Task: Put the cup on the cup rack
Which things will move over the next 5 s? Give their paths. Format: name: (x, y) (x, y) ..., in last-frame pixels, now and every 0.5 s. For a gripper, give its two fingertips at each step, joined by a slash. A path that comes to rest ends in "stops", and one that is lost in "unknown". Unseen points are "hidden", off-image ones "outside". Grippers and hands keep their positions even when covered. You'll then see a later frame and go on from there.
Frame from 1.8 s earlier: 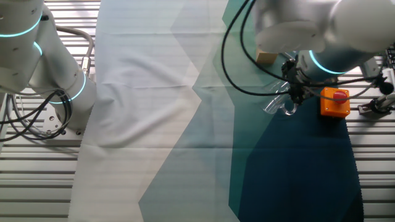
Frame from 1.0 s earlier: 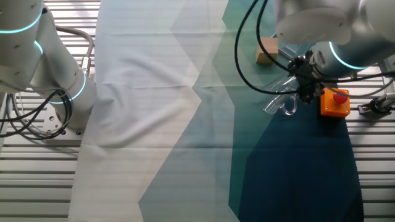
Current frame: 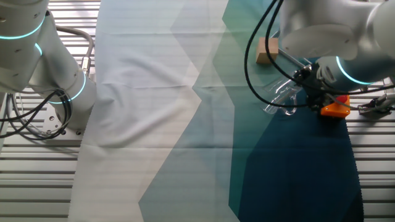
gripper: (297, 87)/(307, 105) (299, 91)/(307, 107) (296, 99)/(302, 111) (296, 102)/(303, 114) (298, 104)/(304, 115) (299, 102)/(306, 114) (298, 105)/(305, 116) (297, 105)/(304, 116) (296, 106)/(302, 117) (294, 105)/(300, 116) (296, 107)/(299, 113)

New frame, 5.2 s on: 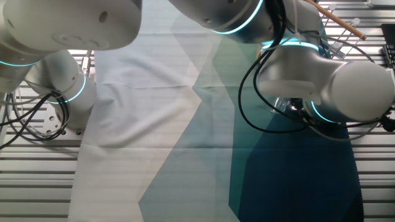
clear cup with handle: (286, 94) (287, 93) (287, 90) (288, 84) (287, 77) (286, 74) (286, 72) (285, 68) (276, 59) (267, 47) (265, 41)
gripper: (296, 107)/(299, 112) (295, 108)/(297, 111) (295, 104)/(296, 107) (297, 99)/(298, 102) (301, 94)/(303, 97) (301, 94)/(302, 97) (298, 92)/(300, 96) (294, 87)/(295, 91) (286, 79)/(287, 83) (276, 68)/(277, 72) (273, 55)/(275, 59)

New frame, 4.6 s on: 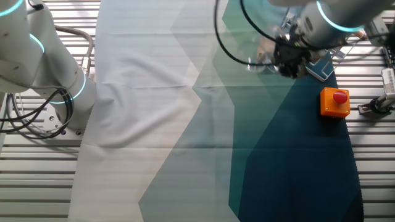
clear cup with handle: (267, 47) (265, 39) (263, 31) (266, 27) (270, 23) (272, 22) (271, 21) (271, 20) (271, 23) (268, 28) (267, 27)
gripper: (276, 68)/(277, 72) (273, 55)/(275, 59) (276, 50)/(278, 54) (276, 49)/(278, 53) (282, 45)/(283, 48) (285, 43)/(286, 47) stops

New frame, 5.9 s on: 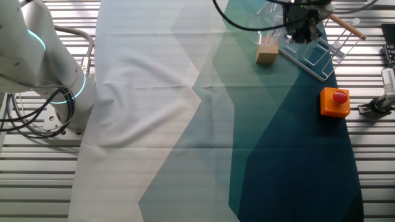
clear cup with handle: (270, 22) (270, 11) (275, 4) (278, 4) (279, 4) (278, 5) (277, 7) (276, 9) (279, 9) (294, 4) (301, 2)
gripper: (289, 37)/(291, 40) (294, 24)/(296, 27) (300, 16)/(302, 20) (303, 16)/(305, 20) (302, 17)/(304, 20) (302, 17)/(304, 21) (302, 17)/(305, 20) (302, 17)/(305, 20) (302, 18)/(305, 21) (324, 10)/(326, 14) (327, 9)/(330, 12)

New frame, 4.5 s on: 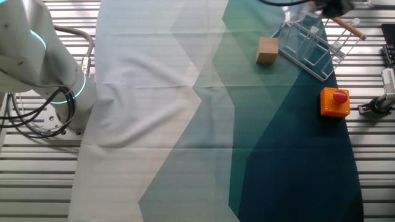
clear cup with handle: (294, 4) (301, 2) (303, 1) (303, 1) (304, 0) (302, 0) (301, 1) (301, 1) (301, 2) stops
gripper: (324, 10)/(326, 14) (327, 9)/(330, 12) (330, 7)/(332, 11) (329, 4)/(331, 7) (330, 1)/(332, 5) outside/(331, 3) stops

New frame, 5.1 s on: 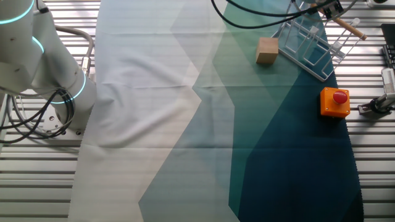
clear cup with handle: (301, 6) (301, 7) (300, 9) (299, 11) (298, 14) (297, 16) (297, 17) (297, 19) (296, 21) stops

